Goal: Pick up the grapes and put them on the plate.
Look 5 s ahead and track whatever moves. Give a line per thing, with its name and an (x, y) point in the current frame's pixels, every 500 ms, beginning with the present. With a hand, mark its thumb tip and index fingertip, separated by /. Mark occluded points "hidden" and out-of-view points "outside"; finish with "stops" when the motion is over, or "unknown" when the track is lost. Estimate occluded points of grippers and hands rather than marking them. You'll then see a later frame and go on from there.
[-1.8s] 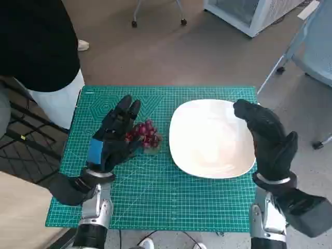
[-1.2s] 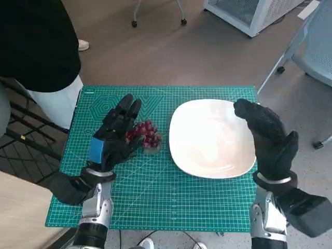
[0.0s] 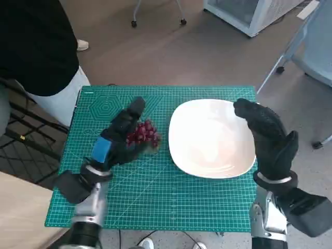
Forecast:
left robot hand: (148, 144)/(142, 101) (142, 155)/(141, 105) (140, 162)/(141, 109) (143, 160)/(143, 110) (144, 154)/(143, 109) (143, 150)/(143, 111) (143, 149)/(144, 113) (144, 149)/(145, 113) (144, 148)/(145, 113) (144, 147)/(146, 114) (143, 144)/(148, 115)

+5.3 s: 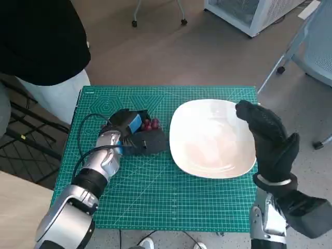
bunch of red grapes: (138, 132) (138, 133) (138, 133) (137, 130) (135, 124) (133, 119) (140, 118) (171, 121) (203, 122) (214, 123) (216, 129)
left robot hand: (143, 144)/(148, 115) (143, 144)/(148, 116) (142, 144)/(148, 116) (141, 142)/(146, 113) (139, 137)/(142, 103) (137, 133)/(140, 96) (143, 133)/(148, 95) (173, 138)/(183, 96) (204, 140)/(220, 97) (215, 140)/(232, 99) (218, 142)/(233, 104)
right robot hand: (296, 135)/(238, 107) (296, 134)/(238, 107) (295, 134)/(237, 107) (294, 134)/(236, 106) (293, 133)/(236, 105) (293, 133)/(236, 105) (294, 132)/(236, 105) (301, 133)/(241, 105) (311, 136)/(248, 106) (317, 140)/(253, 108) (318, 141)/(254, 108)

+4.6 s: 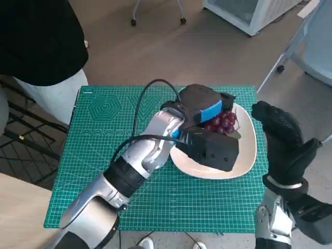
bunch of red grapes: (215, 122) (216, 131) (216, 139) (214, 149) stops
left robot hand: (217, 140)/(233, 99) (218, 143)/(233, 106) (219, 146)/(234, 113) (218, 141)/(240, 101) (193, 121)/(198, 69) (164, 120)/(162, 75) (145, 124)/(141, 84) (137, 130)/(134, 91) (137, 132)/(135, 92) stops
right robot hand: (318, 141)/(254, 108) (319, 141)/(254, 108) (319, 142)/(254, 108) (310, 140)/(251, 108) (314, 141)/(252, 108) (308, 138)/(250, 106) (303, 136)/(246, 105) (301, 135)/(243, 105) (301, 135)/(243, 105) (300, 135)/(243, 106) (298, 135)/(241, 106)

